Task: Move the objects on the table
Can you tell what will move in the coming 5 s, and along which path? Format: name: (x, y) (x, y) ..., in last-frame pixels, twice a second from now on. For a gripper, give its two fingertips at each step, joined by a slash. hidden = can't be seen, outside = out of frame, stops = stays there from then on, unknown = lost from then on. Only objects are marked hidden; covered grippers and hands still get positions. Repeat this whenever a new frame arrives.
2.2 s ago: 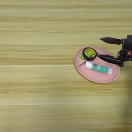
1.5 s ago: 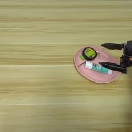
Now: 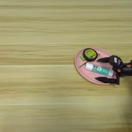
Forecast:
teal and white glue stick: (99, 70) (100, 71) (100, 71) (99, 70) (99, 67) (95, 64) (84, 63) (74, 67) (64, 72) (54, 78) (44, 85)
black robot gripper: (97, 61)/(95, 78) (96, 63)/(95, 78) (96, 65)/(95, 76) (96, 65)/(95, 74) (97, 64)/(94, 72) (93, 60)/(91, 68) (82, 58)/(81, 68) (70, 62)/(71, 72) (59, 68)/(62, 78) (49, 75)/(52, 84) (40, 81)/(43, 90)

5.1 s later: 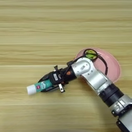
teal and white glue stick: (42, 86) (41, 88) (39, 89) (38, 86) (37, 83) (36, 81) stops
black robot gripper: (38, 83)/(41, 92) (36, 85)/(39, 93) (35, 85)/(38, 95) (34, 81)/(38, 96) (34, 77)/(38, 98) (32, 69)/(35, 92) (43, 45)/(40, 67) (56, 18)/(48, 37) (75, 10)/(64, 25) (89, 11)/(77, 23) (96, 20)/(85, 31)

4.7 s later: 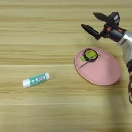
black robot gripper: (93, 13)/(81, 24) (97, 24)/(86, 35) (94, 32)/(86, 45) (92, 38)/(86, 53) (91, 42)/(85, 58) (91, 45)/(85, 60) (91, 48)/(85, 62) (91, 50)/(85, 64) (91, 51)/(85, 64) (90, 52)/(85, 63) (90, 50)/(85, 61)

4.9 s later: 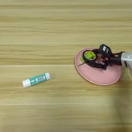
black tape roll: (90, 57) (88, 51) (81, 59) (74, 68) (67, 76) (66, 85) (66, 89) (66, 87) (65, 86) stops
black robot gripper: (90, 52)/(85, 62) (89, 45)/(85, 57) (80, 52)/(79, 67) (71, 60)/(74, 77) (62, 67)/(68, 86) (61, 76)/(68, 94) (60, 80)/(68, 98) (60, 75)/(68, 95) (60, 70)/(68, 91) (61, 62)/(68, 84) (66, 40)/(66, 61)

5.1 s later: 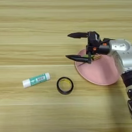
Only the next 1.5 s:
black robot gripper: (67, 36)/(66, 56) (87, 12)/(73, 21) (110, 16)/(91, 17) (114, 25)/(94, 26)

